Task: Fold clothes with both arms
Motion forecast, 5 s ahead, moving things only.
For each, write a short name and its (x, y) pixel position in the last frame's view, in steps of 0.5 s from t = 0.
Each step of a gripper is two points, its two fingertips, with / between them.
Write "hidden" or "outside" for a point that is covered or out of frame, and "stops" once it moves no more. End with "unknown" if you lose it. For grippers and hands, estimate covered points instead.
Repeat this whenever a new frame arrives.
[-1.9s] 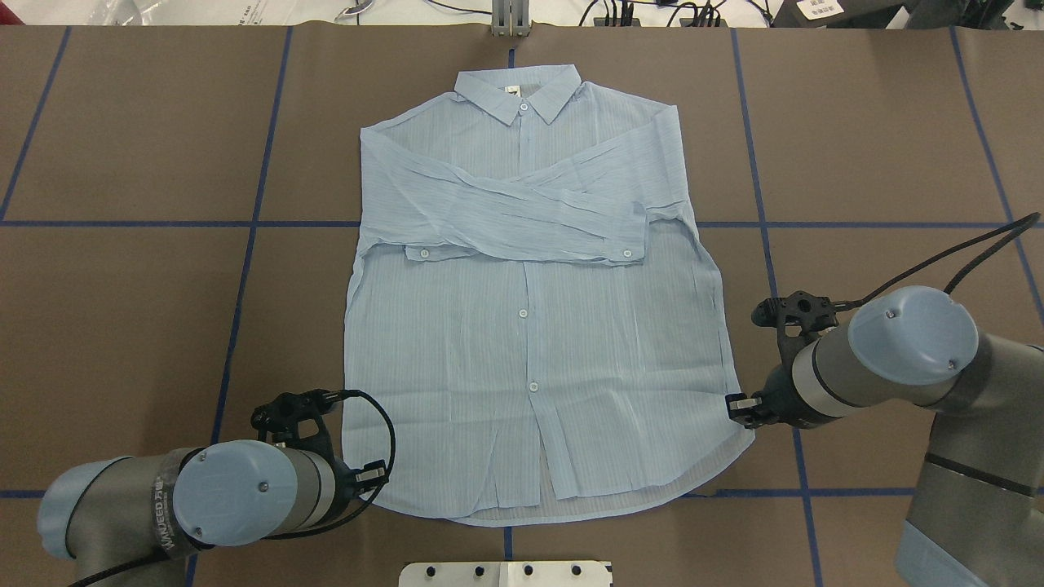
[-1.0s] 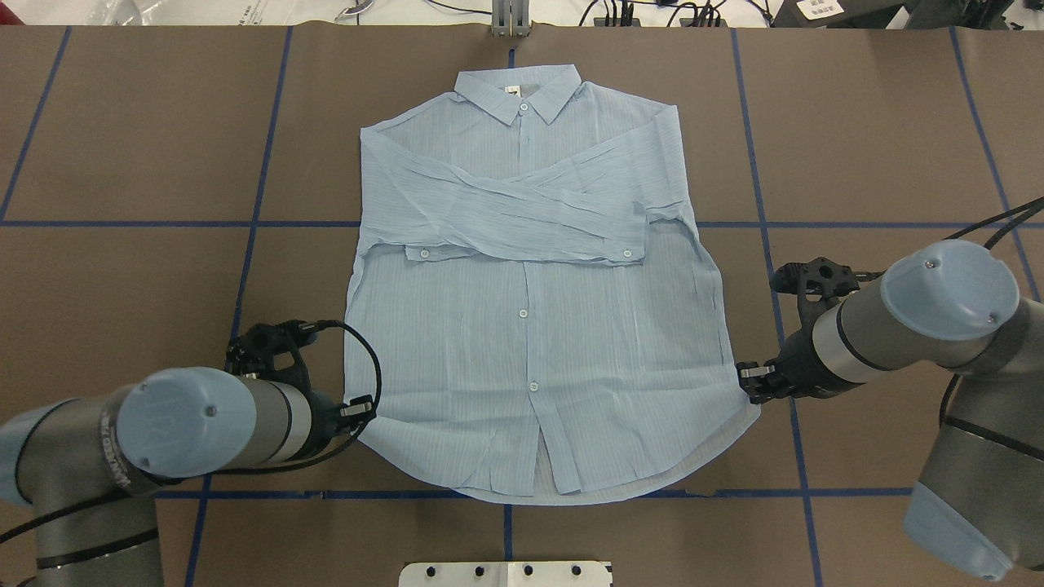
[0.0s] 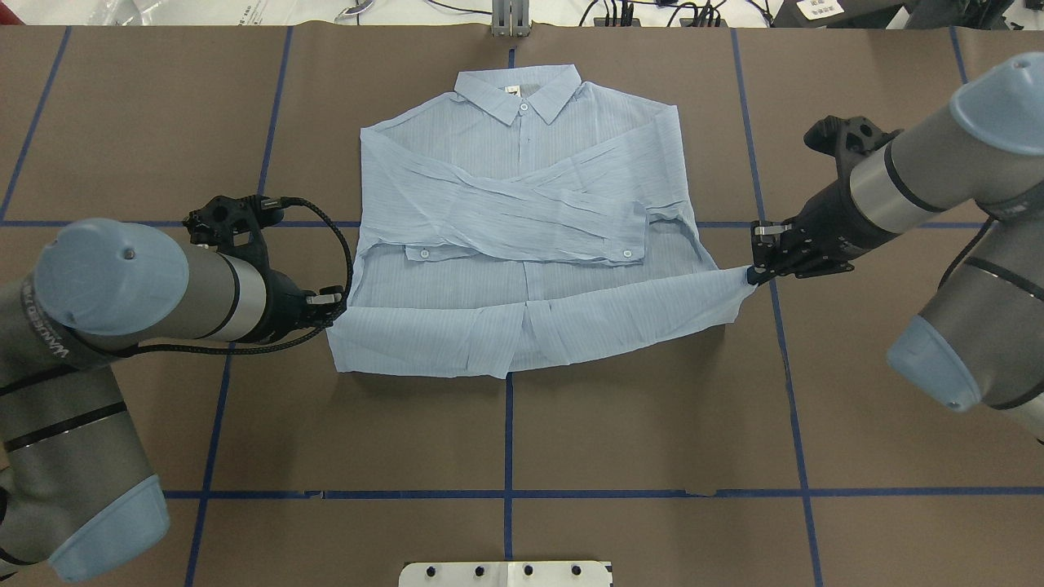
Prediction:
light blue button-up shirt: (527, 232) (524, 217) (524, 198) (524, 192) stops
robot's left gripper: (327, 318)/(327, 318) (326, 248)/(326, 248) (309, 161)/(309, 161) (332, 139)/(332, 139) (331, 127)/(331, 127) (350, 115)/(350, 115) (346, 119)/(346, 119) (342, 120)/(342, 120) (338, 122)/(345, 120) (310, 124)/(352, 112) (300, 124)/(350, 110)
robot's right gripper: (751, 281)/(751, 281) (733, 225)/(733, 225) (737, 166)/(737, 166) (711, 121)/(711, 121) (702, 104)/(702, 104) (694, 98)/(694, 98) (690, 97)/(690, 97) (688, 101)/(688, 101) (660, 109)/(686, 115) (663, 145)/(716, 157) (686, 208)/(739, 218)

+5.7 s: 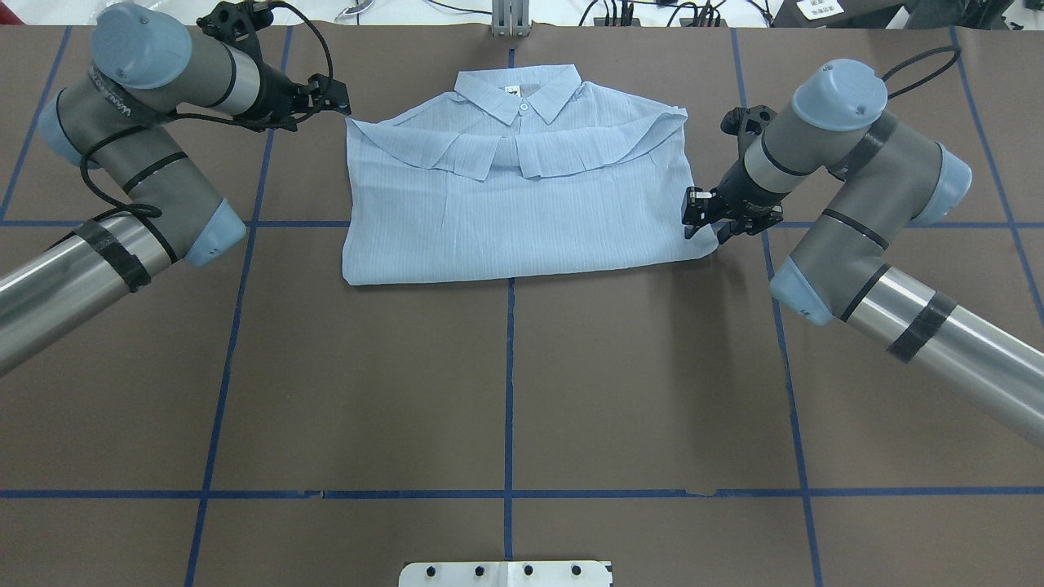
light blue button-up shirt: (524, 184) (537, 192) (567, 210) (610, 247) (665, 345) (687, 446) stops
robot's left gripper: (299, 125)/(348, 111) (297, 126)/(346, 112) (296, 125)/(346, 111) (293, 125)/(342, 111) (286, 130)/(335, 115) (279, 133)/(328, 119) (281, 140)/(330, 126) (365, 211)/(413, 186) (444, 320)/(498, 289) (471, 348)/(524, 319) (482, 366)/(534, 340)
robot's right gripper: (687, 234)/(718, 239) (704, 237)/(704, 237) (724, 256)/(724, 256) (810, 344)/(810, 344) (823, 527)/(824, 527) outside outside (732, 481)/(788, 469) (747, 380)/(804, 380) (747, 369)/(804, 370) (747, 367)/(805, 369)

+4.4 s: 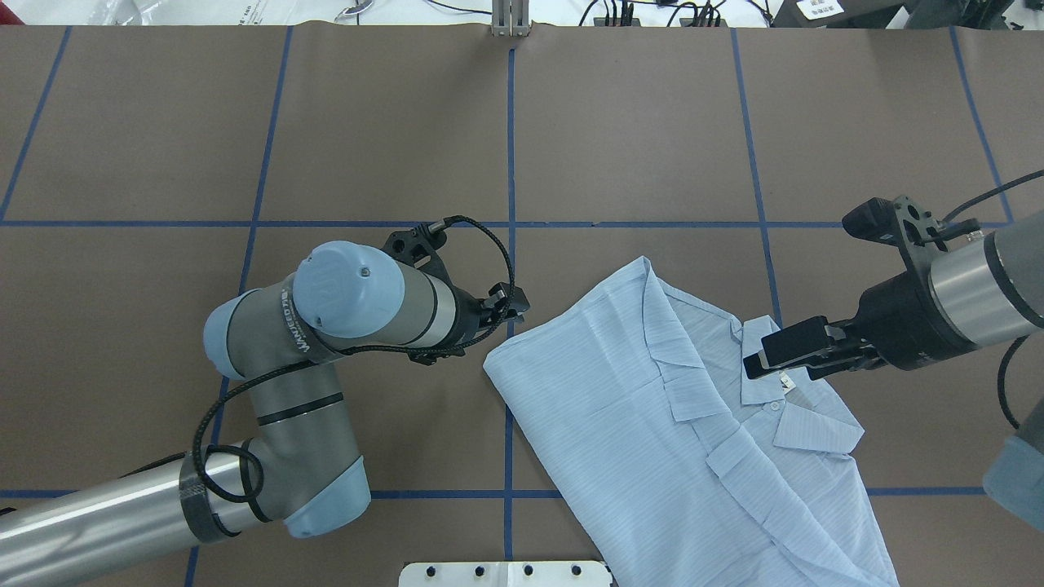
light blue button-up shirt: (687, 450) (687, 450) (687, 450) (687, 450) (687, 450) (689, 450) (637, 408) (575, 356) (536, 301) (517, 279) (517, 280)
robot's left gripper: (465, 346)/(518, 317) (481, 363)/(534, 336) (483, 368)/(532, 343) (484, 372)/(531, 349) (492, 372)/(527, 355) (512, 361)/(514, 360) (482, 287)/(482, 287) (426, 190)/(427, 190) (431, 118)/(431, 117) (419, 98)/(420, 97) (398, 112)/(435, 88)
robot's right gripper: (747, 370)/(804, 371) (747, 367)/(805, 369) (747, 367)/(804, 369) (745, 365)/(803, 367) (740, 361)/(798, 363) (743, 356)/(801, 359) (747, 346)/(804, 350) (745, 328)/(802, 334) (743, 312)/(800, 319) (743, 303)/(800, 311) (738, 292)/(795, 300)

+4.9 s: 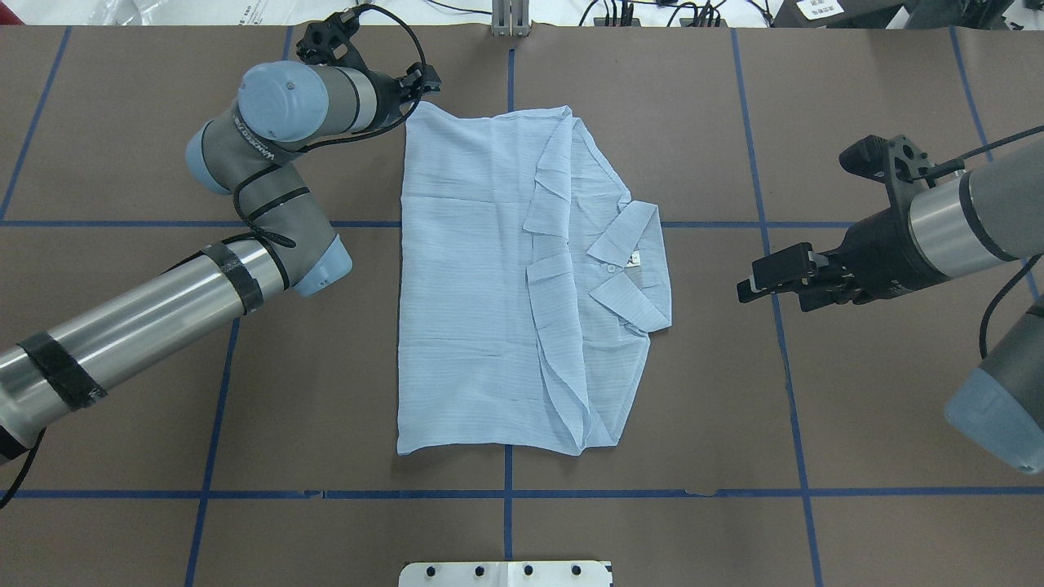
robot's left gripper: (403, 109)/(433, 90) (363, 147)/(406, 121) (310, 168)/(360, 147) (285, 184)/(339, 163) (287, 188)/(340, 167) (290, 188)/(343, 167) (295, 190)/(348, 169) (301, 192)/(354, 170) stops
robot's right gripper: (740, 295)/(797, 303) (707, 292)/(766, 296) (605, 331)/(671, 324) (550, 368)/(612, 352) (541, 388)/(601, 371) (545, 392)/(603, 375) (557, 390)/(615, 373) (597, 384)/(658, 367) (628, 378)/(690, 360) (599, 340)/(661, 319) (564, 315)/(620, 292)

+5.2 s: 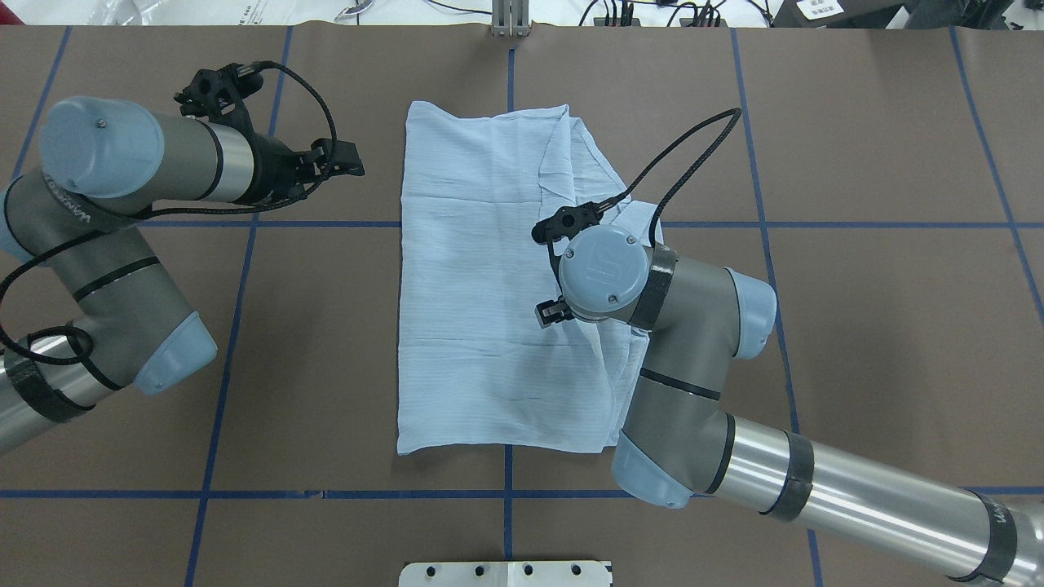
robot's left gripper: (307, 190)/(360, 169) (311, 192)/(363, 171) (318, 192)/(371, 171) (325, 199)/(377, 178) (367, 284)/(422, 257) (400, 401)/(454, 367) (392, 446)/(442, 411) (387, 461)/(436, 426) (397, 462)/(442, 431) (406, 459)/(443, 434) (413, 450)/(437, 433)
robot's right gripper: (561, 314)/(616, 291) (577, 308)/(630, 284) (644, 272)/(697, 246) (670, 251)/(724, 224) (669, 267)/(725, 243) (666, 273)/(729, 262) (662, 278)/(725, 267) (658, 282)/(721, 272) stops

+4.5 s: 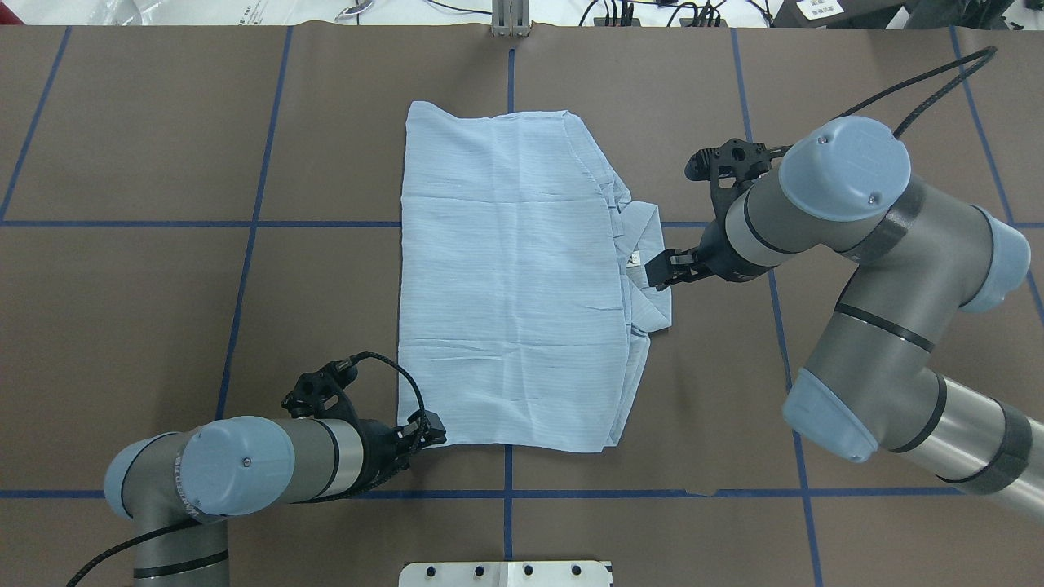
robot's left gripper: (406, 459)/(443, 434) (412, 450)/(437, 433) (394, 458)/(438, 429) (389, 457)/(437, 425) (396, 449)/(433, 425) (402, 446)/(429, 427) (417, 436)/(417, 436) (422, 433)/(423, 433) stops
robot's right gripper: (659, 284)/(722, 274) (662, 285)/(724, 276) (662, 286)/(725, 277) (661, 287)/(724, 278) (662, 289)/(725, 280) (663, 290)/(726, 280) (664, 291)/(726, 281) (653, 302)/(717, 296) (612, 342)/(678, 354) (583, 395)/(644, 422) (574, 410)/(632, 441)

